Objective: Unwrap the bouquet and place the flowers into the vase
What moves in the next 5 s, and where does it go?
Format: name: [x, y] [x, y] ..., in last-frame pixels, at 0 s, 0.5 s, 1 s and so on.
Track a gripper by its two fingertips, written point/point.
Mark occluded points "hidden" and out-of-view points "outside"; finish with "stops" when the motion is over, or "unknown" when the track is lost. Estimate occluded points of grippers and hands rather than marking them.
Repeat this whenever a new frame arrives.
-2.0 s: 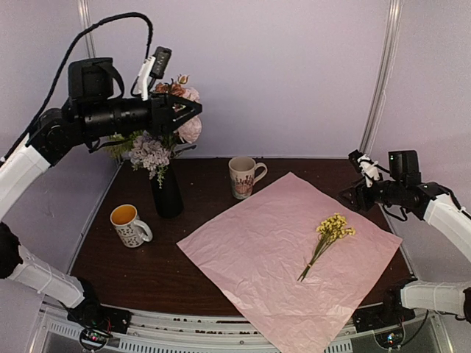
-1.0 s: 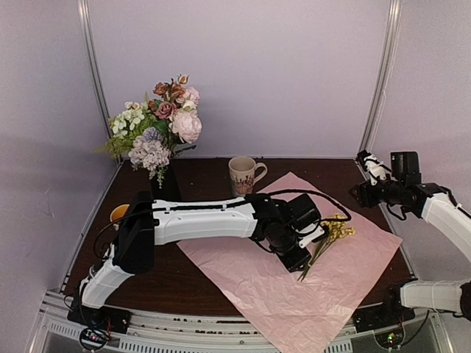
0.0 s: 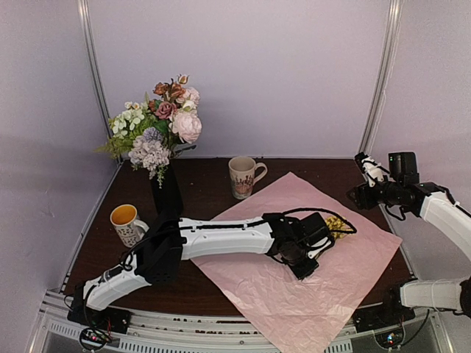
yellow flower bunch: [328, 238] [339, 244] [324, 235] [312, 193] [302, 145] [293, 107] [291, 97] [288, 91] [284, 93] [280, 100] [278, 103]
robot's left gripper: [303, 266]/[310, 274] [299, 264]/[300, 266] [288, 259]/[289, 259] [284, 173]/[285, 173] [286, 180]/[287, 180] [288, 155]/[288, 155] [291, 144]/[292, 144] [291, 146]/[295, 146] [285, 143]/[296, 146] [280, 118]/[292, 119] [288, 127]/[292, 127]
robot's right gripper: [347, 194]/[361, 187] [347, 195]/[360, 189] [348, 193]/[361, 187] [353, 167]/[364, 158] [338, 177]/[344, 171] [306, 159]/[310, 153] [292, 161]/[294, 156] [288, 160]/[289, 160] [289, 167]/[289, 167] [288, 172]/[288, 172] [287, 175]/[287, 175]

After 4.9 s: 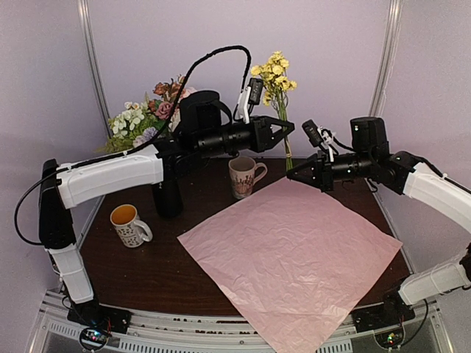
yellow flower bunch: [278, 103] [275, 105] [265, 105] [247, 103] [222, 110] [193, 110] [169, 103] [148, 86] [136, 62] [143, 63] [153, 86]
robot's left gripper: [288, 126]/[292, 127] [283, 124]/[291, 124] [283, 120]/[286, 121] [274, 123]/[275, 123] [228, 123]/[230, 124] [199, 139]/[201, 141] [188, 120]/[189, 121] [130, 104]/[132, 105] [137, 70]/[139, 70] [153, 69]/[154, 69] [158, 99]/[159, 99]
robot's right gripper: [287, 174]/[288, 174] [287, 176]/[287, 176] [285, 179]/[285, 178] [284, 181]/[288, 171] [322, 212]/[328, 196] [321, 213]/[329, 197] [320, 215]/[328, 199] [318, 217]/[326, 202] [319, 216]/[327, 202] stops

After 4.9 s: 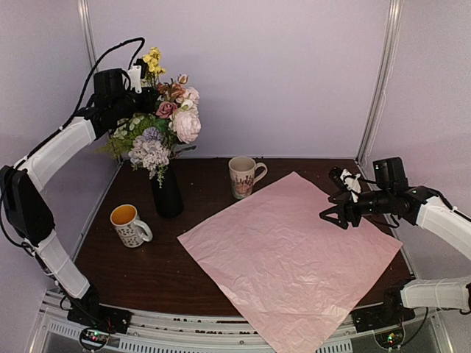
yellow flower bunch: [153, 85] [150, 87] [148, 89] [154, 106] [157, 108] [159, 110] [161, 109] [159, 110] [153, 113] [152, 114] [156, 111]
robot's left gripper: [157, 94]/[159, 94] [156, 104]/[158, 104] [149, 97]/[150, 97] [159, 120]/[160, 120] [153, 126]/[158, 126] [149, 113]/[158, 113] [157, 101]/[167, 101] [163, 104]/[163, 104] [153, 110]/[154, 110] [158, 113]/[158, 113] [162, 108]/[162, 108]

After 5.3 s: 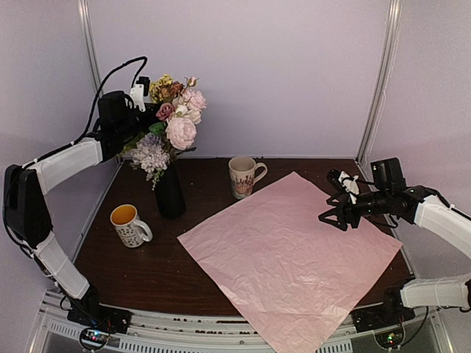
yellow flower bunch: [158, 110] [158, 93] [155, 72] [153, 77] [152, 87] [150, 88] [153, 87] [154, 88] [161, 99] hidden [182, 181]
robot's left gripper: [162, 107]/[163, 107] [162, 91]/[162, 91] [156, 70]/[156, 70] [148, 61]/[148, 61] [152, 86]/[152, 86] [149, 83]/[150, 83] [163, 85]/[164, 85] [151, 84]/[152, 84] [148, 104]/[158, 107] [151, 112]/[158, 114] [138, 126]/[145, 128]

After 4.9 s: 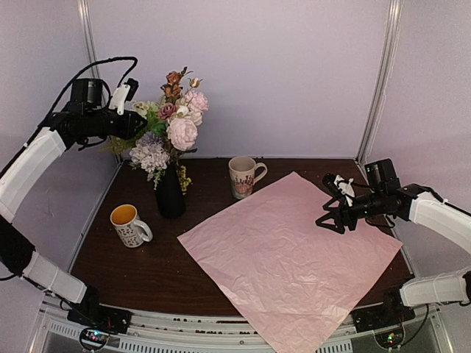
yellow flower bunch: [180, 179] [194, 190] [194, 190] [194, 190] [194, 190] [196, 191] [217, 171] [246, 143] [273, 115] [278, 98] [279, 92]
robot's left gripper: [141, 122]/[147, 124] [140, 131]/[148, 136] [203, 207]/[213, 215] [215, 206]/[230, 204] [198, 215]/[208, 212] [200, 215]/[203, 214] [209, 205]/[210, 205] [232, 232]/[234, 233] [266, 158]/[268, 159] [283, 144]/[284, 144] [286, 141]/[287, 141]
robot's right gripper: [317, 222]/[324, 208] [317, 221]/[324, 207] [318, 218]/[325, 204] [321, 214]/[329, 199] [323, 215]/[329, 199] [323, 216]/[329, 200] [323, 216]/[329, 200] [321, 190]/[329, 178] [312, 177]/[316, 168] [286, 171]/[289, 161] [279, 162]/[280, 161]

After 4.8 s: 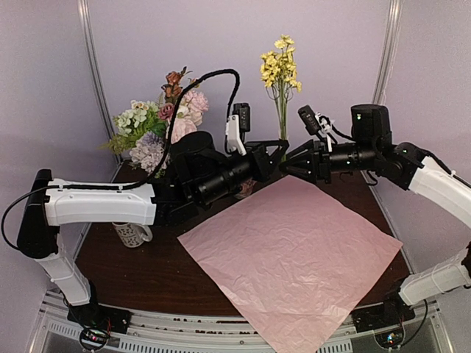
yellow flower bunch: [281, 90] [277, 95] [272, 100] [269, 105] [267, 106] [253, 115] [233, 128] [223, 131] [224, 135] [170, 128] [101, 107]
robot's left gripper: [285, 143]/[286, 143] [277, 142]/[292, 143] [263, 106]/[275, 105] [271, 120]/[285, 119] [276, 128]/[279, 128] [260, 136]/[261, 136] [225, 147]/[226, 148] [207, 143]/[208, 144] [221, 149]/[222, 150] [168, 168]/[169, 169] [107, 105]/[109, 105]
robot's right gripper: [280, 167]/[282, 160] [279, 163]/[280, 163] [280, 173]/[280, 172] [279, 177]/[279, 177] [279, 180]/[279, 180] [292, 194]/[294, 176] [311, 203]/[316, 184] [311, 204]/[315, 185] [305, 209]/[309, 191] [299, 210]/[303, 194] [298, 217]/[301, 202]

